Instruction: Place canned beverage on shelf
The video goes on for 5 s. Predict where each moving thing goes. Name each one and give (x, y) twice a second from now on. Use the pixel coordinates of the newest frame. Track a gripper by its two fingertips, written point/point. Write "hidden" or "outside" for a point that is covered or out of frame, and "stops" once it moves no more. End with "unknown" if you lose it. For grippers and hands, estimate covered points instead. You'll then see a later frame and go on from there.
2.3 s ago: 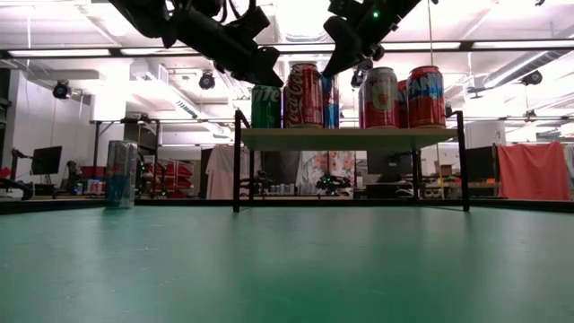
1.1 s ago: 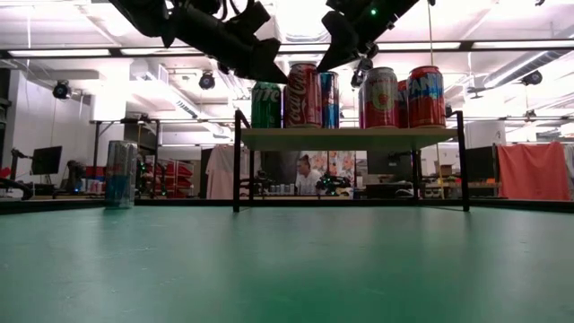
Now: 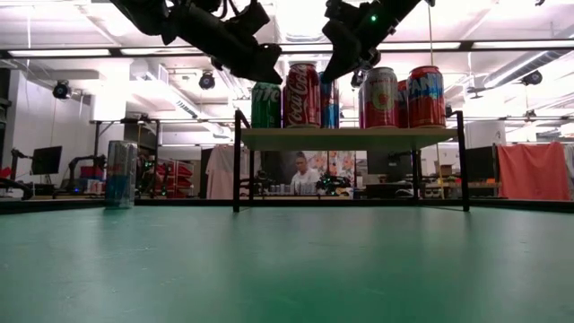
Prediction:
robot's left gripper: (280, 80)/(280, 80) (280, 80)/(280, 80) (282, 79)/(282, 79) (283, 82)/(283, 82) (276, 83)/(276, 83) (279, 81)/(279, 81) (284, 80)/(284, 80) (288, 74)/(288, 74) (282, 55)/(282, 55) (289, 58)/(289, 58) (291, 65)/(291, 65)
robot's right gripper: (322, 81)/(322, 81) (321, 83)/(321, 83) (320, 82)/(320, 82) (320, 82)/(320, 82) (319, 78)/(319, 78) (319, 78)/(319, 78) (319, 79)/(319, 79) (318, 78)/(318, 78) (320, 74)/(320, 74) (319, 63)/(319, 63) (309, 54)/(309, 54)

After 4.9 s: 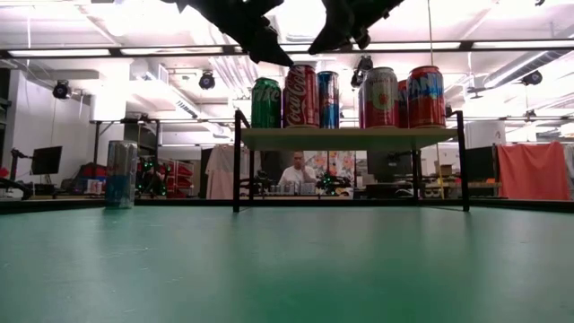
robot's left gripper: (291, 64)/(291, 64) (294, 60)/(294, 60) (291, 55)/(291, 55) (280, 70)/(280, 70) (279, 74)/(279, 74) (281, 70)/(281, 70) (276, 71)/(276, 71) (265, 47)/(265, 47) (228, 25)/(228, 25) (211, 40)/(211, 40) (164, 89)/(164, 89)
robot's right gripper: (309, 53)/(309, 53) (312, 63)/(312, 63) (312, 61)/(312, 61) (308, 64)/(308, 64) (309, 68)/(309, 68) (309, 66)/(309, 66) (310, 62)/(310, 62) (312, 25)/(312, 25) (328, 12)/(328, 12) outside (347, 2)/(347, 2)

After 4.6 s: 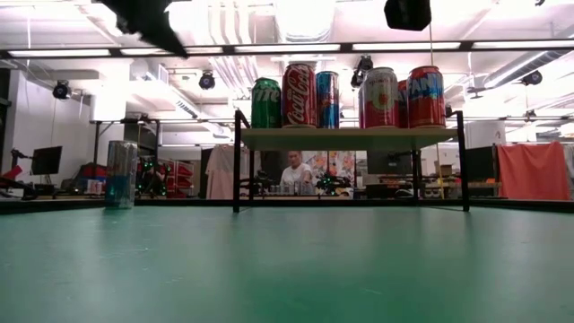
blue and silver Red Bull can: (120, 175) (120, 175) (120, 175) (120, 175) (120, 175) (120, 175) (122, 174) (138, 153) (165, 123) (193, 92) (227, 70)
robot's left gripper: (192, 54)/(192, 54) (153, 100)/(153, 100) (137, 133)/(137, 133) (121, 131)/(132, 138) (120, 135)/(134, 144) (113, 145)/(128, 154) (115, 152)/(127, 159) (120, 136)/(132, 140) (157, 95)/(168, 78) (166, 76)/(179, 49) (199, 59)/(213, 34)
robot's right gripper: outside (347, 2)/(347, 2) (348, 2)/(348, 2) (354, 7)/(354, 7) (356, 10)/(356, 10) (356, 10)/(356, 10) (356, 10)/(356, 10) (349, 18)/(349, 18) (298, 30)/(298, 30) (258, 69)/(259, 72) (232, 53)/(244, 71)

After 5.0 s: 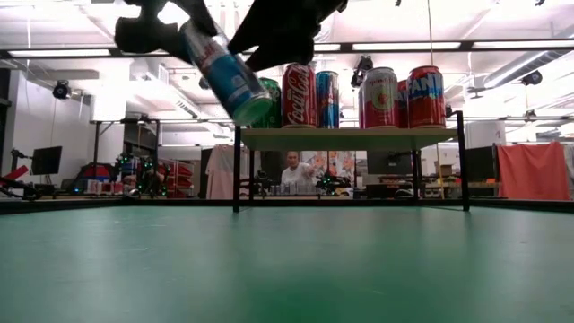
blue and silver Red Bull can: (225, 72) (250, 46) (285, 35) (324, 11) (321, 4) (321, 4) (321, 4) (299, 24) (292, 34) (292, 35) (307, 32)
robot's left gripper: (197, 61)/(211, 36) (223, 34)/(235, 7) (238, 12)/outside outside outside outside outside (299, 5)/outside (290, 18)/(295, 4) (292, 19)/(297, 5) (291, 18)/outside
robot's right gripper: (232, 52)/(243, 70) (231, 61)/(244, 75) (270, 56)/(277, 69) (301, 10)/(304, 28) (292, 0)/(294, 17) outside/(294, 16) outside/(294, 15) outside/(316, 16) outside/(314, 6) outside/(287, 9) outside/(289, 7)

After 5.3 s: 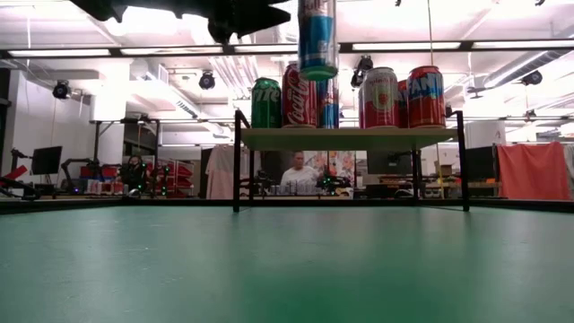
blue and silver Red Bull can: (317, 30) (326, 41) (334, 52) (340, 65) (337, 78) (336, 89) stops
robot's left gripper: (289, 14)/outside outside outside outside (232, 10)/(237, 3) (231, 16)/(237, 10) stops
robot's right gripper: outside/(302, 1) outside/(319, 3) (320, 10)/(316, 19) (331, 35)/(329, 40) (325, 52)/(324, 57) (324, 61)/(324, 64) (321, 68)/(322, 70) (321, 69)/(323, 71) (319, 63)/(322, 65) (319, 40)/(322, 46) (337, 36)/(337, 39)

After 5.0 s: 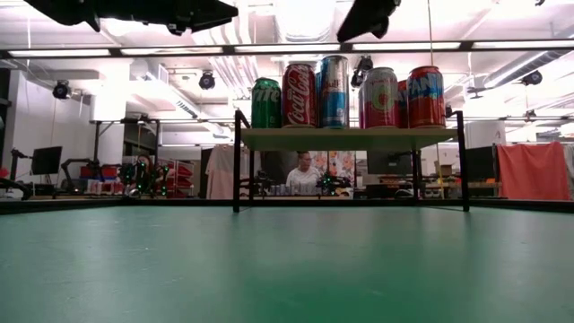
robot's right gripper: (337, 36)/(337, 39) (348, 53)/(348, 53) (345, 67)/(345, 67) (342, 67)/(342, 67) (343, 61)/(343, 61) (321, 49)/(322, 49) (319, 53)/(319, 53) (320, 61)/(320, 61) (325, 63)/(325, 63) stops

